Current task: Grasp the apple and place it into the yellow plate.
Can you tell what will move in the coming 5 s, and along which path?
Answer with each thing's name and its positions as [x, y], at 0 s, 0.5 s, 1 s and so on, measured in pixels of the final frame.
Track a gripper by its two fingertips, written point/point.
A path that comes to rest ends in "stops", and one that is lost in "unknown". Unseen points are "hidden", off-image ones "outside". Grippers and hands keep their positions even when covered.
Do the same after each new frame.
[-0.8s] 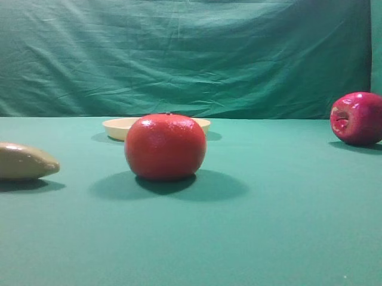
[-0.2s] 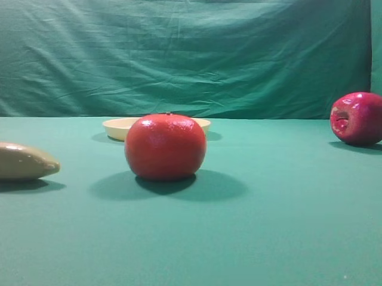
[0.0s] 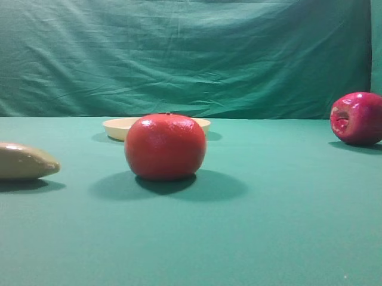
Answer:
red apple: [359, 119] [359, 119] [359, 119] [359, 119] [359, 119] [359, 119] [359, 119] [359, 119] [359, 119] [348, 94] [224, 32]
black robot gripper: outside outside outside outside outside outside [347, 55]/[381, 48] [340, 81]/[381, 73] [327, 125]/[381, 115] [319, 107]/[368, 94] [200, 40]/[243, 31]

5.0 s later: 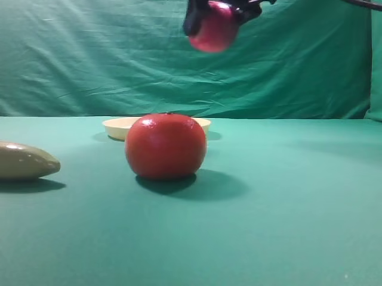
red apple: [213, 27] [189, 81] [178, 107] [170, 109] [162, 109] [163, 109] stops
black robot gripper: [189, 35]/[232, 26] [161, 79]/[207, 71] [156, 76]/[202, 67] outside outside outside outside outside outside outside outside

